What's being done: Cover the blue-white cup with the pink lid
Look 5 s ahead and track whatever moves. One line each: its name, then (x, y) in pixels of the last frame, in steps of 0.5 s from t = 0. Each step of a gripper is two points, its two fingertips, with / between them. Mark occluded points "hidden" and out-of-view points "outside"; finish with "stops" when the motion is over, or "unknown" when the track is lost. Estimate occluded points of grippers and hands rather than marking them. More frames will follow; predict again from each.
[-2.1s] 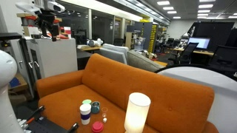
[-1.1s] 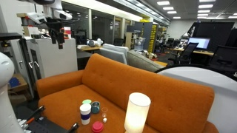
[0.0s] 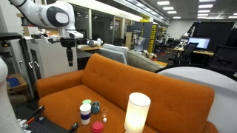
gripper: (72, 66)/(71, 61) (75, 79)/(79, 74) (78, 94)/(85, 89) (78, 93)/(86, 89) (82, 100)/(92, 96) (86, 111)/(97, 108) (86, 110)/(97, 108) (90, 116)/(100, 114) (93, 123)/(103, 122) (94, 125)/(104, 124) (94, 125)/(104, 124)

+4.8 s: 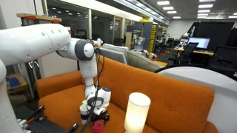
pink lid: (97, 127) (97, 127) (97, 127) (97, 127) (97, 127) (97, 127) (97, 127) (97, 127) (100, 124) (103, 118) (99, 108)
gripper: (94, 125)/(104, 124) (94, 125)/(104, 124) (94, 125)/(104, 124) (94, 125)/(104, 124) (93, 125)/(103, 124) (93, 125)/(103, 124) (92, 127)/(102, 125) (93, 127)/(102, 126) (96, 126)/(105, 125) (99, 119)/(109, 117) (98, 106)/(107, 103)

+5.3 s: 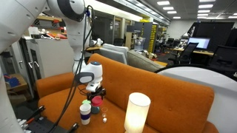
pink lid: (97, 101) (93, 101) (90, 103) (89, 104) (89, 104) (88, 105) (89, 105) (88, 104) (86, 104) (86, 105) (87, 106)
gripper: (93, 103)/(102, 99) (88, 103)/(97, 99) (86, 105)/(94, 100) (85, 106)/(93, 101) (85, 107)/(93, 102) (85, 107)/(92, 102) (86, 106)/(93, 101) (85, 106)/(92, 101) (82, 106)/(90, 100) (83, 106)/(90, 101) (83, 108)/(90, 103)

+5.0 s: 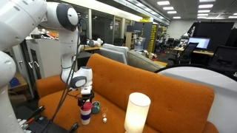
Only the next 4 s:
gripper: (83, 108)/(90, 103) (84, 108)/(91, 102) (84, 108)/(91, 102) (84, 109)/(91, 104) (83, 109)/(91, 103) (83, 109)/(91, 103) (84, 108)/(91, 102) (85, 104)/(92, 98) (83, 105)/(90, 98)

